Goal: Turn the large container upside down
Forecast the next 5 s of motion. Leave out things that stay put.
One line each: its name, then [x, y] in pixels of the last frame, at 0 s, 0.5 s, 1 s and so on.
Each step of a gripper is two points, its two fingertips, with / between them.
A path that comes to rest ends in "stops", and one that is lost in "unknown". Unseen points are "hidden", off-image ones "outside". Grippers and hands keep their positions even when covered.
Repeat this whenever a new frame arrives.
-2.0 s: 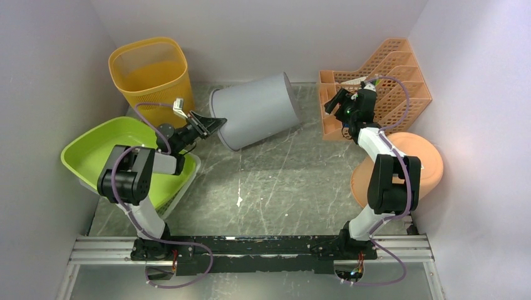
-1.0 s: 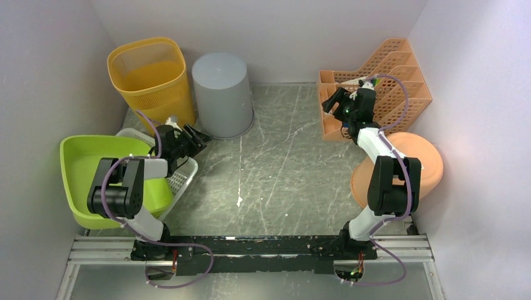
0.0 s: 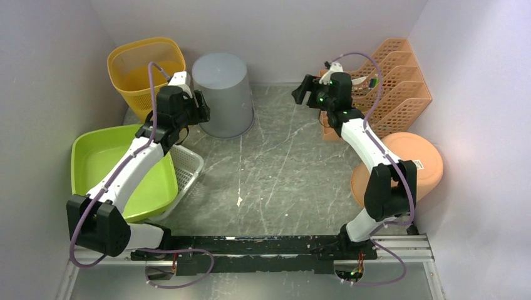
grey cylindrical bin: [222, 95] [223, 95] [224, 94] [233, 96] [245, 107] [249, 113] [249, 110] [251, 106] [253, 103] [277, 86] [292, 78]
robot's left gripper: [192, 111]/[209, 109] [184, 99]/[203, 98] [183, 108]/[202, 107] [183, 112]/[203, 111] [183, 115]/[203, 114] [185, 121]/[205, 119] [184, 115]/[207, 113] [167, 74]/[194, 73] [157, 76]/[186, 74] [161, 86]/[189, 84] [163, 90]/[190, 88]
robot's right gripper: [293, 93]/[310, 95] [247, 72]/[268, 69] [235, 73]/[256, 71] [257, 68]/[282, 69] [271, 70]/[296, 72] [273, 83]/[299, 81] [249, 90]/[274, 79] [213, 132]/[230, 113] [206, 140]/[223, 125] [237, 114]/[258, 105] [263, 108]/[284, 103]

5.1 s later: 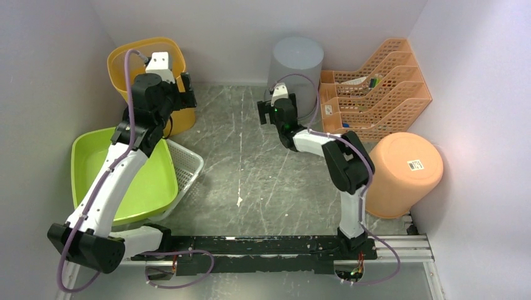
yellow slatted basket: [153, 85] [153, 85] [153, 85] [133, 88] [139, 87] [176, 96] [233, 112] [265, 124] [291, 132] [301, 138] [309, 145]
robot's left gripper: [165, 90]/[192, 89] [160, 70]/[187, 72] [166, 79]/[189, 84] [176, 86]/[183, 88] [178, 89]/[178, 89] [217, 93]/[218, 93] [254, 113]/[255, 113] [272, 119]/[272, 119] [285, 129]/[285, 129] [281, 142]/[281, 142] [272, 147]/[275, 147]
robot's right gripper: [263, 110]/[285, 105] [255, 106]/[279, 99] [266, 106]/[291, 99] [271, 106]/[297, 100] [276, 105]/[302, 100] [282, 105]/[309, 102] [296, 97]/[324, 96] [325, 89]/[353, 94] [330, 88]/[357, 94] [328, 84]/[355, 90] [324, 87]/[351, 93]

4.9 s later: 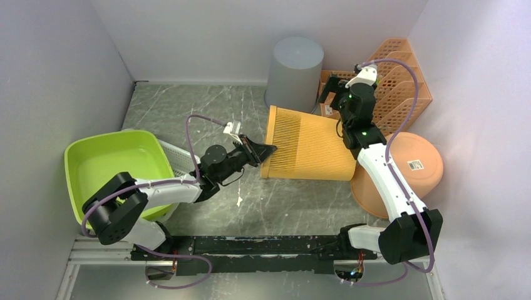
yellow slatted basket: [308, 145] [315, 147] [319, 151] [319, 152] [319, 152] [319, 149] [316, 133] [291, 130] [282, 132] [301, 144] [294, 142]
robot's left gripper: [274, 147]/[275, 147] [272, 165]/[279, 168] [267, 165]/[279, 175] [264, 133]/[278, 150] [276, 126]/[289, 141] [285, 130]/[294, 144] [291, 147]/[291, 147] [260, 146]/[261, 146] [262, 148]/[262, 148] [272, 146]/[272, 146] [258, 146]/[258, 146]
robot's right gripper: [325, 86]/[351, 92] [323, 92]/[349, 98] [321, 95]/[346, 99] [319, 95]/[345, 100] [320, 87]/[347, 92] [321, 88]/[347, 93] [324, 86]/[350, 91] [323, 90]/[349, 95] [335, 86]/[360, 93] stops

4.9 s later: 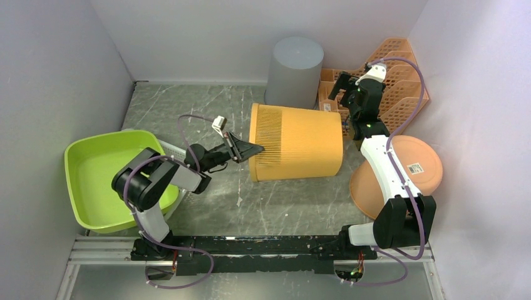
yellow slatted basket: [295, 143] [282, 138] [303, 130] [299, 137] [282, 127] [274, 123] [269, 117] [263, 111] [259, 106] [249, 101] [234, 99]
lime green tub: [120, 180] [120, 180] [120, 180] [120, 180] [114, 180] [110, 180] [108, 177] [105, 174] [105, 175] [112, 182] [115, 181]
robot's left gripper: [263, 149]/[263, 149] [251, 140]/[251, 139] [268, 131]/[268, 131] [267, 136]/[266, 136] [240, 133]/[240, 133] [235, 134]/[235, 134] [231, 135]/[229, 127] [228, 126]/[229, 117] [215, 116]/[224, 106] [197, 111]/[212, 100] [179, 111]/[199, 101]
robot's right gripper: [336, 85]/[361, 92] [335, 83]/[361, 91] [337, 84]/[362, 92] [339, 83]/[365, 91] [343, 82]/[368, 91] [317, 94]/[342, 98] [297, 89]/[322, 88] [292, 86]/[318, 85] [287, 88]/[312, 86] [274, 87]/[299, 83] [254, 85]/[278, 80]

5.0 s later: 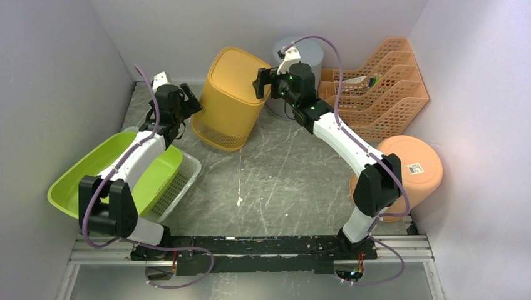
yellow slatted basket: [232, 99] [231, 93] [230, 89] [229, 89] [229, 89] [222, 81] stops
robot's left gripper: [178, 111]/[198, 101] [179, 113]/[201, 105] [175, 110]/[197, 103] [175, 111]/[199, 106] [174, 121]/[198, 117] [174, 127]/[197, 123] [187, 145]/[210, 143] [174, 160]/[196, 156] [168, 168]/[188, 163] [177, 167]/[179, 167] [179, 155]/[181, 155]
robot's right gripper: [253, 85]/[277, 79] [244, 84]/[268, 76] [242, 74]/[264, 63] [259, 107]/[283, 99] [243, 115]/[263, 109] [231, 102]/[251, 96] [250, 106]/[272, 99] [257, 121]/[279, 113] [258, 121]/[280, 114] stops

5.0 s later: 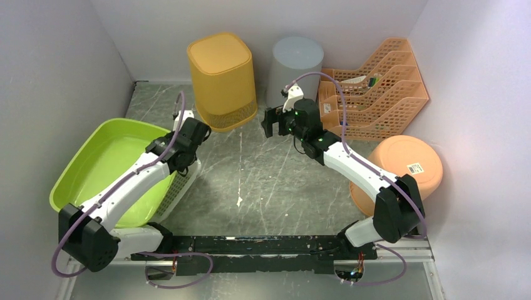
lime green tub: [116, 173] [156, 167] [187, 155] [227, 148] [266, 149] [272, 157] [261, 147] [284, 150] [283, 164] [279, 178] [281, 177]
robot's left gripper: [180, 154]/[182, 154] [200, 128]/[202, 128] [220, 116]/[223, 116] [262, 120]/[265, 121] [297, 124]/[298, 126] [294, 136]/[295, 136] [277, 119]/[277, 119] [298, 125]/[298, 125] [269, 116]/[268, 115] [258, 136]/[258, 135] [253, 137]/[260, 133]
robot's right gripper: [262, 123]/[284, 115] [294, 104]/[319, 103] [318, 93]/[343, 98] [334, 90]/[358, 98] stops

